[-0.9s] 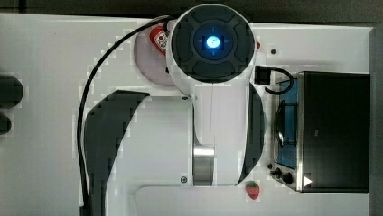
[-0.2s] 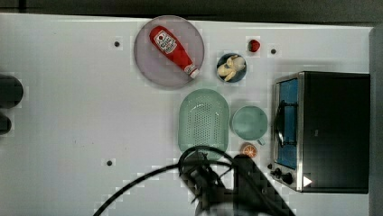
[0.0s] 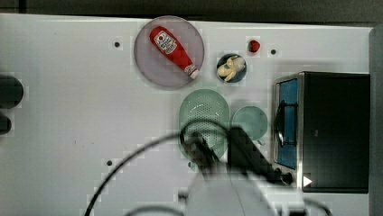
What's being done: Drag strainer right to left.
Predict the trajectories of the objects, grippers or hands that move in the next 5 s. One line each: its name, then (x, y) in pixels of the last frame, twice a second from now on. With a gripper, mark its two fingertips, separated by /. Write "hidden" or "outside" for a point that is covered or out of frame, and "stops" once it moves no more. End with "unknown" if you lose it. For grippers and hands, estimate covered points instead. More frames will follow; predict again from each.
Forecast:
green oval strainer: (203, 124) (203, 124) (203, 124) (203, 124) (198, 124) (192, 124) (173, 124) (141, 126) (117, 129) (100, 129) (83, 126)
gripper: (230, 186)/(202, 148) (206, 154)/(194, 125) (200, 142)/(194, 117) (198, 135)/(195, 111) (188, 141)/(185, 118) (182, 141)/(180, 117) (160, 142)/(160, 118) (130, 144)/(128, 121) (108, 143)/(107, 120) (95, 144)/(95, 120) (78, 139)/(80, 116)

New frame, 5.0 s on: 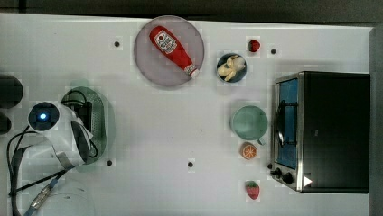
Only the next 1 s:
gripper: (78, 139)/(79, 116) (70, 139)/(70, 115) (73, 144)/(70, 120)

